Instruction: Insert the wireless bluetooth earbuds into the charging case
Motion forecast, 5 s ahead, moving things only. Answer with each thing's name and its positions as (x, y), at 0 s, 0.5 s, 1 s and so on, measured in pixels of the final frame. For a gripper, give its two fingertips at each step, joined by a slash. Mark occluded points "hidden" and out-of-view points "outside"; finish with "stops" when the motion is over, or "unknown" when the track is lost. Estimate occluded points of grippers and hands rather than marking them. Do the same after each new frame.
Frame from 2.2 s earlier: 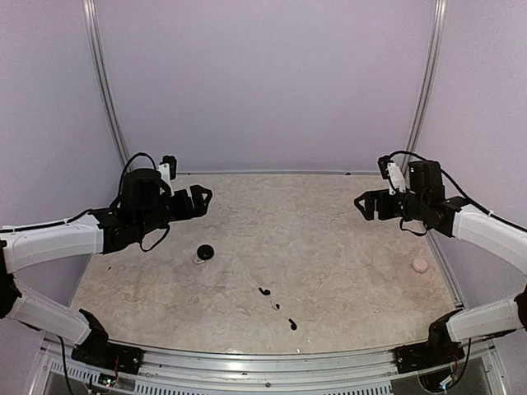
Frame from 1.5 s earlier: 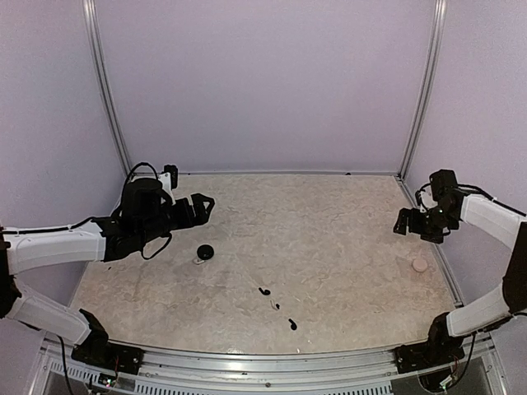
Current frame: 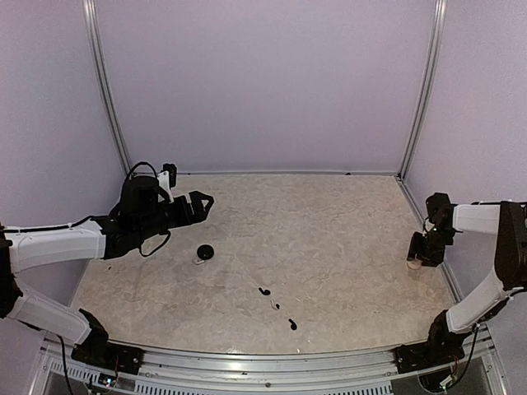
pink charging case: (414, 263) (392, 254) (355, 250) (331, 243) (317, 235) (288, 239) (275, 260) (276, 266) (278, 262) (270, 228) (258, 198)
robot's left gripper: (185, 206)/(211, 199) (187, 206)/(212, 200) (187, 205)/(212, 198) (191, 214)/(214, 210) (200, 221)/(221, 222) (242, 250)/(251, 265) (263, 258)/(267, 277) (272, 256)/(274, 268) (274, 260)/(275, 266) (266, 223)/(267, 229) (250, 191)/(251, 195)
robot's right gripper: (409, 258)/(423, 263) (387, 251)/(400, 253) (346, 252)/(358, 249) (332, 242)/(337, 240) (324, 239)/(327, 237) (291, 227)/(293, 224) (279, 261)/(280, 256) (281, 264)/(282, 260) (281, 264)/(284, 255) (293, 217)/(304, 193) (278, 214)/(281, 195)

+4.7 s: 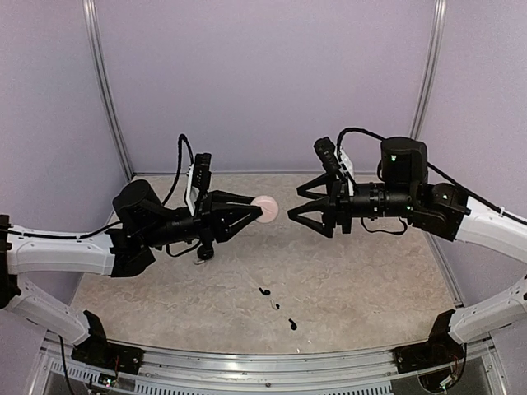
pink charging case: (264, 209) (255, 193) (254, 189) (257, 191) (259, 195) (264, 213) (266, 229) (265, 237) (265, 239) (266, 232) (264, 221)
robot's left gripper: (258, 204)/(259, 209) (248, 188)/(249, 193) (247, 185)/(248, 190) (250, 188)/(251, 193) (249, 186)/(251, 196) (237, 192)/(242, 207) (247, 215)/(250, 230) (259, 233)/(260, 245) (261, 238)/(261, 245) (262, 229)/(262, 236) (259, 219)/(260, 226)
robot's right gripper: (289, 214)/(298, 192) (272, 214)/(274, 196) (261, 213)/(262, 197) (259, 209)/(258, 194) (257, 205)/(257, 198) (266, 223)/(267, 216) (273, 237)/(273, 230) (269, 247)/(269, 240) (269, 251)/(269, 244) (267, 249)/(266, 234) (264, 236)/(263, 227)

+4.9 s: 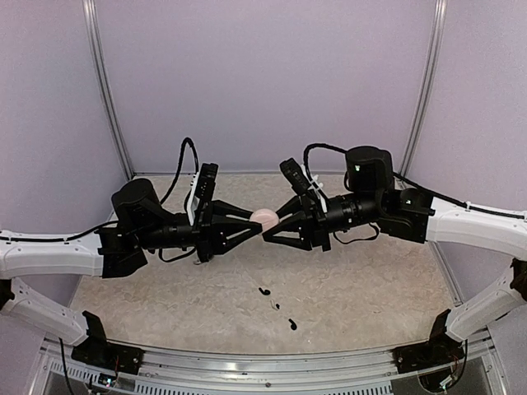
pink charging case: (264, 221) (264, 221) (264, 221) (265, 225) (267, 229) (269, 233) (270, 233) (269, 230) (268, 227) stops
robot's left gripper: (259, 219)/(260, 226) (259, 219)/(259, 226) (255, 212)/(257, 225) (254, 207)/(257, 218) (242, 190)/(249, 200) (257, 211)/(260, 225) (268, 228)/(268, 235) (265, 221)/(265, 228) (265, 219)/(266, 226) (266, 219)/(266, 226) (265, 215)/(267, 226)
robot's right gripper: (264, 237)/(263, 227) (264, 234)/(263, 224) (264, 232)/(264, 225) (266, 237)/(266, 230) (268, 241)/(268, 233) (270, 245)/(270, 238) (271, 246)/(270, 239) (270, 245)/(270, 233) (270, 241)/(269, 230) (271, 238)/(270, 227) (271, 234)/(271, 228)

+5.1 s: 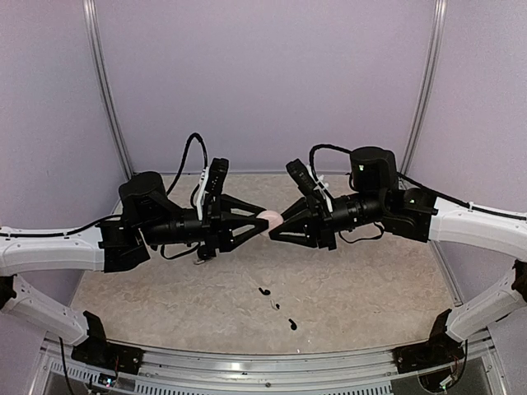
pink charging case: (269, 223) (270, 226) (271, 226) (272, 224) (271, 225) (285, 225) (292, 226) (294, 226) (297, 226) stops
robot's left gripper: (264, 212)/(266, 223) (255, 200)/(259, 209) (259, 209)/(262, 225) (264, 211)/(269, 223) (256, 198)/(261, 207) (221, 182)/(230, 187) (178, 233)/(190, 229) (179, 257)/(191, 251) (189, 256)/(200, 253) (192, 256)/(202, 255) (195, 258)/(207, 259)
robot's right gripper: (271, 234)/(271, 228) (273, 237)/(272, 231) (273, 237)/(273, 230) (274, 236)/(273, 229) (274, 239)/(274, 232) (288, 239)/(288, 232) (295, 238)/(295, 233) (297, 240)/(297, 234) (300, 238)/(299, 233) stops

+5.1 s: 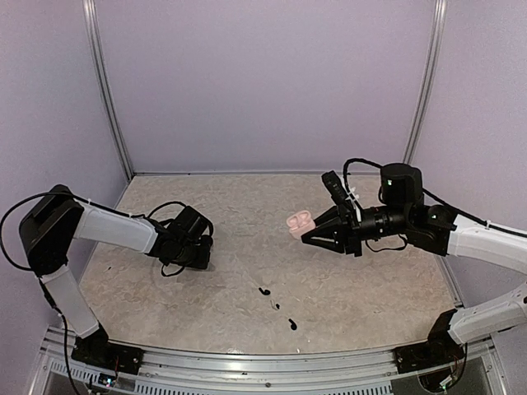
pink charging case: (301, 225) (303, 224) (304, 226) (304, 227) (304, 228) (304, 225) (305, 218) (306, 211) (303, 204) (294, 207) (295, 206)
pink earbud: hidden hidden hidden (189, 266) (189, 267) (197, 254) (214, 223) (231, 192) (258, 199) (281, 201) (288, 203)
robot's left gripper: (195, 259)/(207, 260) (180, 265)/(197, 268) (184, 256)/(198, 258) (188, 258)/(199, 261) (188, 261)/(196, 263) (191, 261)/(195, 262) (208, 223)/(213, 224) (229, 179)/(233, 181) (253, 182)/(257, 186) (277, 186)/(282, 191) (286, 191)/(290, 196)
robot's right gripper: (304, 237)/(303, 232) (306, 237)/(306, 231) (307, 238)/(306, 232) (307, 240)/(307, 234) (307, 240)/(307, 234) (307, 241)/(306, 235) (305, 236)/(306, 229) (306, 226)/(307, 217) (301, 219)/(303, 210) (293, 222)/(295, 213) (292, 220)/(295, 212)

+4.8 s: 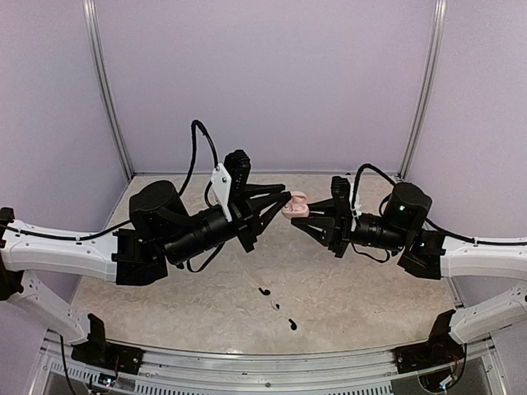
pink charging case: (295, 206) (295, 206) (295, 204) (294, 201) (295, 198) (295, 197) (298, 198) (304, 195) stops
pink earbud: (287, 202) (290, 205) (291, 205) (291, 203) (288, 200) (286, 201) (289, 202) (295, 198) (300, 194) stops
robot's left gripper: (284, 189)/(288, 195) (288, 193)/(292, 199) (287, 193)/(292, 198) (287, 192)/(292, 196) (287, 193)/(292, 199) (282, 193)/(295, 209) (255, 184)/(275, 204) (275, 190)/(286, 196) (284, 193)/(292, 196) (289, 192)/(299, 196) (290, 195)/(297, 197)
robot's right gripper: (292, 220)/(295, 211) (292, 221)/(294, 212) (292, 221)/(294, 212) (290, 215)/(292, 208) (290, 212)/(293, 204) (290, 212)/(293, 205) (294, 213)/(297, 206) (301, 205)/(306, 199) stops

